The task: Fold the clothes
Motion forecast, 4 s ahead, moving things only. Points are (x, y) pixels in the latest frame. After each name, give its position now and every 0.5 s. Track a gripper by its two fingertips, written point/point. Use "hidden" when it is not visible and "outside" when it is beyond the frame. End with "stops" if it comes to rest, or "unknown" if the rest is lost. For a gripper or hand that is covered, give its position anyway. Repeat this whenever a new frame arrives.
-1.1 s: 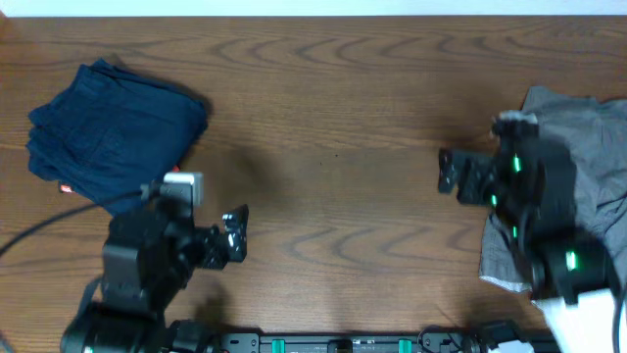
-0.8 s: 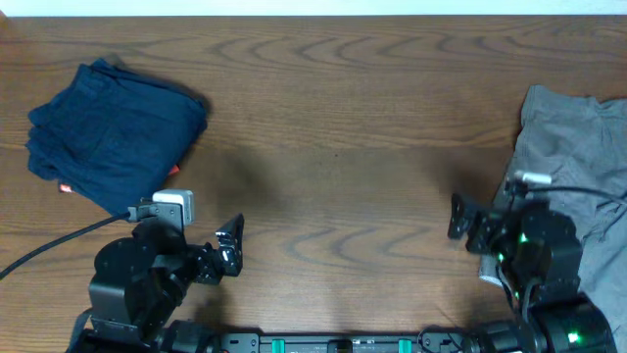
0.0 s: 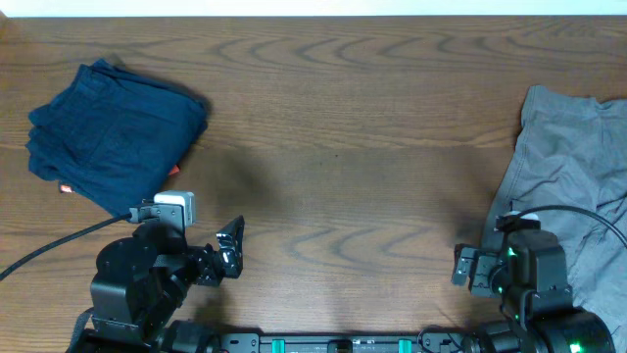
robot's left gripper: (186, 222)/(240, 228) (186, 222)/(240, 229) (187, 222)/(240, 229) (187, 222)/(240, 229) (187, 222)/(240, 229) (170, 230)/(227, 235) (180, 216)/(231, 215) (165, 202)/(216, 196) (164, 203)/(215, 196)
robot's right gripper: (458, 248)/(512, 255) (474, 212)/(532, 216) (457, 194)/(512, 192) (450, 199)/(505, 194) stops

